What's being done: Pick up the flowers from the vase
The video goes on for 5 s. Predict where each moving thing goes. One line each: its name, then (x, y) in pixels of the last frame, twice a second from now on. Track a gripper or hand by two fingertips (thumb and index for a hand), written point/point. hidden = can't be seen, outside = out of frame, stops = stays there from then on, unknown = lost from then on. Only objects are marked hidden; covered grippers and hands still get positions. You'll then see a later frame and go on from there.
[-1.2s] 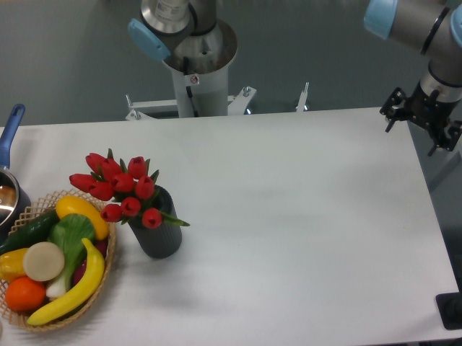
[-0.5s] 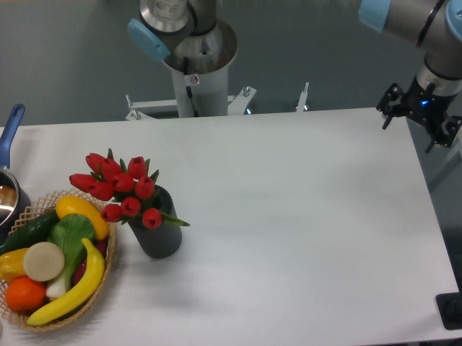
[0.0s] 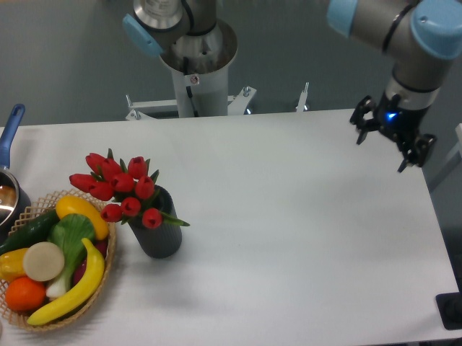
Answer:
red tulip bouquet: (125, 192) (125, 192) (125, 192) (125, 192) (125, 192) (122, 192) (118, 191) (115, 180) (111, 164) (116, 151) (129, 137)
gripper: (391, 166)/(354, 140) (340, 199)/(303, 172) (247, 194)/(214, 164) (191, 198)/(164, 164) (166, 207)/(140, 170) (152, 217)/(128, 180) (135, 204)/(127, 192) (126, 187)/(125, 186) (123, 173)/(122, 172) (126, 161)/(125, 160) (139, 149)/(136, 145)

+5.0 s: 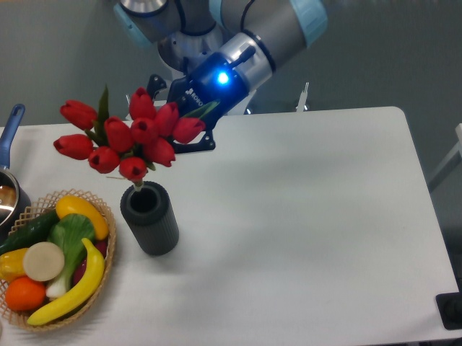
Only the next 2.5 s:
red tulip bouquet: (129, 137) (178, 130) (258, 177) (283, 192) (308, 206) (321, 214)
dark cylindrical vase: (149, 218) (149, 218) (149, 218) (156, 244) (163, 271) (167, 285)
human hand: outside outside (131, 272)/(175, 254) (138, 288)/(186, 267) (145, 303)/(197, 280) (149, 311)/(203, 288)
gripper: (139, 149)/(136, 145) (189, 144)/(185, 140) (272, 184)/(268, 182) (321, 207)/(315, 206) (326, 203)/(320, 200) (345, 201)/(341, 199)

